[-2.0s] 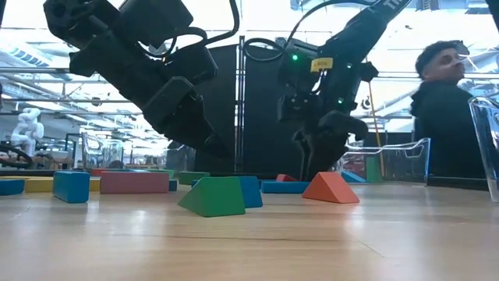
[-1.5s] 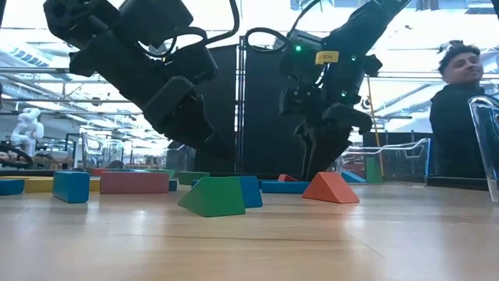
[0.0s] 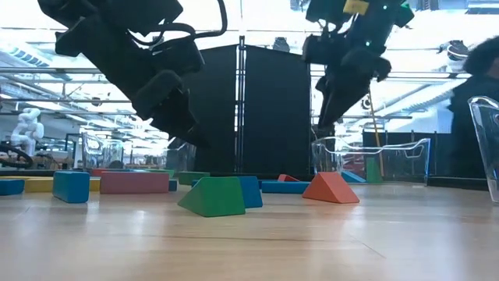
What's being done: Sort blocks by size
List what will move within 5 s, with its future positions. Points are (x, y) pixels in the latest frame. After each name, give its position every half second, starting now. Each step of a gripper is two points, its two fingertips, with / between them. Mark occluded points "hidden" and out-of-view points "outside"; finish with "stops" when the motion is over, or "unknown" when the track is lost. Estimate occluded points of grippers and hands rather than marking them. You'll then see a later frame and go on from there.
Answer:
red triangular block: (288, 180) (288, 180) (275, 180) (270, 180) (268, 180) (274, 179) (285, 177) (299, 171) (324, 145) (349, 119) (353, 137)
orange triangular block: (331, 189) (331, 189) (331, 189) (331, 189) (331, 189) (335, 189) (342, 189) (348, 190) stops
robot's left gripper: (205, 144)/(209, 146) (205, 142)/(209, 144) (205, 142)/(208, 144) (205, 141)/(209, 144) (206, 140)/(210, 143) (207, 139)/(212, 141) (207, 139)/(212, 141) (207, 140)/(211, 142) (207, 139)/(212, 141) stops
robot's right gripper: (324, 126)/(321, 127) (304, 156)/(302, 154) (293, 185)/(289, 180) (284, 182)/(279, 180) (269, 166)/(263, 168) (262, 184)/(257, 184) (267, 190)/(265, 189) (284, 160)/(282, 160) (319, 110)/(318, 110) (340, 120)/(344, 120) (344, 139)/(349, 140)

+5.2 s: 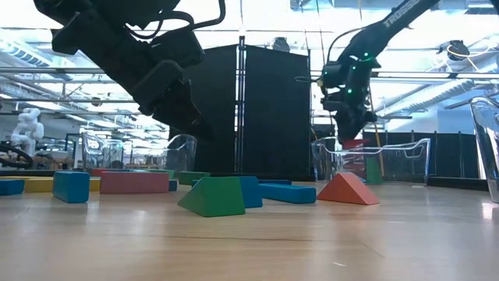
red triangular block: (354, 144) (353, 162) (365, 177) stops
robot's left gripper: (209, 137)/(214, 139) (210, 137)/(214, 139) (210, 137)/(214, 139) (209, 137)/(210, 140) (207, 136)/(200, 140) (208, 135)/(201, 138) (209, 135)/(202, 138) stops
robot's right gripper: (341, 144)/(347, 145) (337, 147)/(345, 148) (340, 136)/(348, 138) (328, 104)/(334, 108) (308, 101)/(310, 109) (318, 130)/(322, 139) (329, 124)/(332, 136) (319, 113)/(325, 127) (328, 136)/(337, 139) (338, 136)/(345, 139) (334, 152)/(350, 151)

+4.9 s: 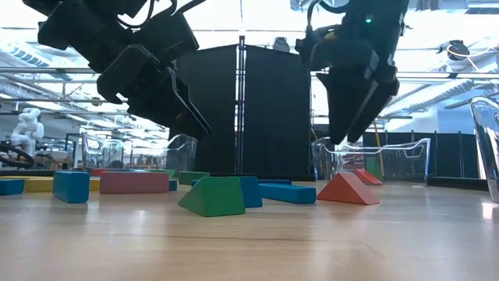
orange triangular block: (348, 190) (348, 190) (348, 190) (352, 187) (342, 110) (335, 91) (342, 100) (354, 118) (367, 137) (380, 158) (388, 178)
robot's right gripper: (336, 143)/(352, 142) (339, 178)/(352, 177) (346, 188)/(354, 185) (357, 183)/(352, 179) (350, 105)/(340, 108) (337, 79)/(336, 83) (348, 104)/(351, 105) (351, 113)/(356, 114) (369, 139)/(377, 139) (371, 153)/(379, 154) (369, 153)/(382, 153)

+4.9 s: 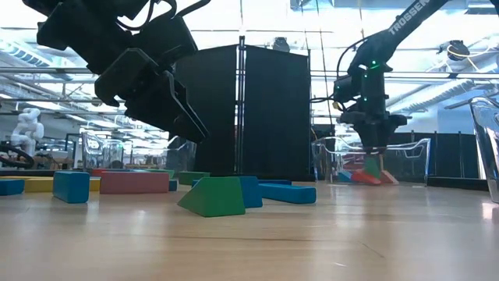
blue triangular block: (242, 193) (242, 193) (242, 193) (242, 193) (244, 193) (251, 193) (261, 193) (268, 193) (277, 183) (279, 159) (285, 130)
robot's left gripper: (208, 136)/(202, 139) (208, 136)/(201, 140) (208, 136)/(200, 140) (213, 138)/(196, 138) (230, 166)/(193, 180) (251, 192)/(219, 203) (244, 200)/(222, 207) (250, 195)/(234, 201) (252, 224)/(237, 231) (258, 183)/(250, 185) (274, 128)/(271, 126)
robot's right gripper: (369, 154)/(381, 153) (363, 136)/(374, 137) (349, 113)/(358, 116) (318, 87)/(323, 95) (336, 94)/(338, 106) (337, 88)/(337, 102) (333, 92)/(335, 103) (340, 88)/(340, 100) (340, 80)/(340, 95) (341, 106)/(342, 116) (319, 94)/(313, 109)

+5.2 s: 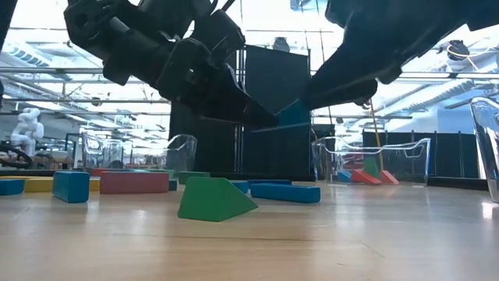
blue triangular block: (288, 117) (290, 111) (291, 110) (313, 104) (340, 97) (363, 116) (358, 136) (348, 167) (344, 174) stops
robot's left gripper: (276, 123)/(275, 122) (281, 114)/(280, 111) (282, 113)/(281, 109) (271, 128)/(270, 123) (256, 101)/(255, 90) (254, 104)/(254, 96) (249, 110)/(248, 103) (242, 120)/(240, 116) (239, 119)/(229, 116) (216, 113)/(182, 93) (207, 115)/(175, 89)
robot's right gripper: (304, 95)/(304, 108) (296, 98)/(298, 109) (296, 101)/(297, 107) (307, 91)/(308, 98) (344, 91)/(349, 95) (362, 111)/(369, 113) (355, 131)/(362, 131) (356, 145)/(366, 144) (356, 140)/(367, 139) (350, 95)/(360, 98) (342, 94)/(345, 102)

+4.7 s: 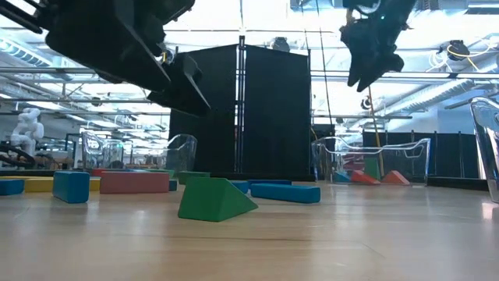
green triangular block: (214, 200) (214, 200) (214, 200) (214, 200) (214, 200) (214, 200) (211, 198) (206, 193) (201, 189) stops
robot's left gripper: (205, 113)/(166, 88) (198, 127)/(175, 99) (190, 129)/(168, 98) (190, 166)/(171, 144) (178, 174)/(154, 147) (170, 182)/(146, 158) (169, 183)/(147, 158) (172, 184)/(154, 164) (171, 189)/(174, 187) (191, 197)/(201, 198) (194, 196)/(199, 198)
robot's right gripper: (349, 87)/(357, 92) (332, 94)/(333, 100) (307, 147)/(307, 147) (285, 162)/(285, 162) (236, 162)/(236, 162) (239, 162)/(239, 162) (247, 178)/(247, 178) (193, 164)/(193, 164) (209, 135)/(209, 135) (226, 141)/(226, 141) (235, 147)/(235, 147)

